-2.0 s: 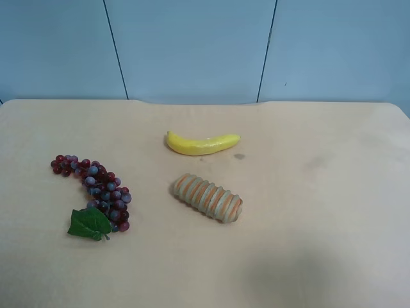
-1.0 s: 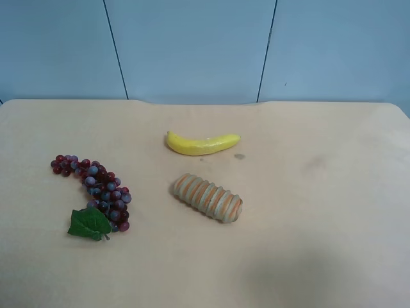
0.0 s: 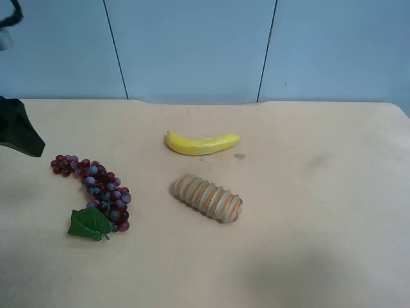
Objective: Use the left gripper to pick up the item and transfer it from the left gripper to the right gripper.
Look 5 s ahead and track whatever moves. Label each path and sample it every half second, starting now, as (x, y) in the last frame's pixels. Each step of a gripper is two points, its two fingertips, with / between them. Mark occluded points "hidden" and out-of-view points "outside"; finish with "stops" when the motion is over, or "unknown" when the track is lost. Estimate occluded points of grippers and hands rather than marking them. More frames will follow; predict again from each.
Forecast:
purple grape bunch with green leaf: (97, 194) (97, 194) (97, 194) (97, 194) (97, 199) (101, 200) (103, 182) (84, 176) (76, 162) (93, 156) (126, 171)
left gripper: (0, 169)/(40, 156) (30, 178)/(90, 168) (56, 192)/(113, 179) (78, 206)/(131, 190) (89, 208)/(126, 198) (97, 206)/(120, 198) (91, 183)/(109, 175) (71, 171)/(89, 162) (72, 156)/(84, 145) (91, 153)/(99, 140) (122, 174)/(128, 161)

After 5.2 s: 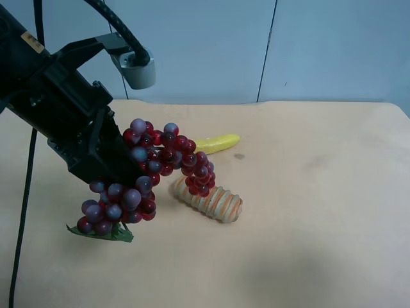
purple grape bunch with green leaf: (140, 180) (148, 189) (149, 182) (155, 152) (151, 151) (147, 154) (150, 155) (154, 164) (161, 180) stops
left gripper: (136, 185)/(142, 172) (142, 197)/(147, 184) (142, 190)/(147, 176) (155, 159)/(158, 145) (154, 157)/(157, 143) (153, 159)/(155, 145) (156, 159)/(155, 137) (159, 165)/(148, 116) (130, 160)/(113, 97) (89, 135)/(64, 70) outside
right gripper: outside outside (272, 164)/(304, 111) (203, 159)/(228, 101) (178, 175)/(198, 118) (163, 184)/(179, 131) (171, 164)/(176, 147) stops

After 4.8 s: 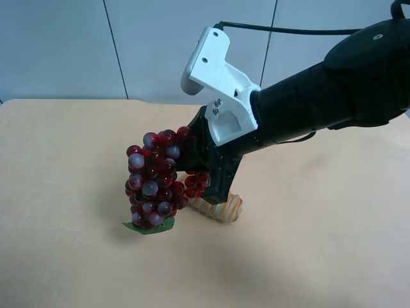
purple grape bunch with green leaf: (160, 180) (160, 180) (160, 180) (159, 178) (159, 177) (158, 176) (157, 171) (157, 169) (158, 168) (166, 159) (206, 153)
right gripper: (172, 164)/(177, 147) (172, 165)/(177, 148) (172, 165)/(176, 148) (171, 164)/(176, 147) (171, 164)/(176, 147) (170, 163)/(176, 147) (170, 162)/(177, 146) (170, 161)/(177, 145) (170, 160)/(178, 145) (179, 151)/(187, 136) (216, 148)/(224, 136)

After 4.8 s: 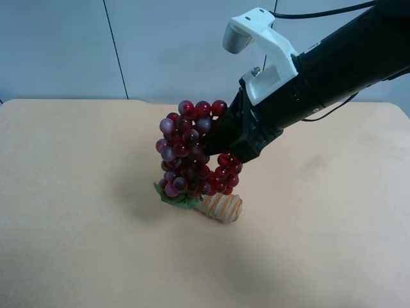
purple grape bunch with green leaf: (192, 154) (237, 151) (270, 150) (309, 144) (336, 139) (329, 148) (323, 167) (319, 184) (317, 197) stops
right gripper: (204, 149)/(212, 136) (243, 147)/(251, 136) (275, 146)/(284, 136) (312, 140)/(321, 133) (336, 134)/(345, 130) (328, 147)/(338, 144) (317, 170)/(339, 168) (308, 181)/(343, 181) (316, 150)/(360, 151) (355, 117)/(404, 119) (386, 169)/(409, 172)

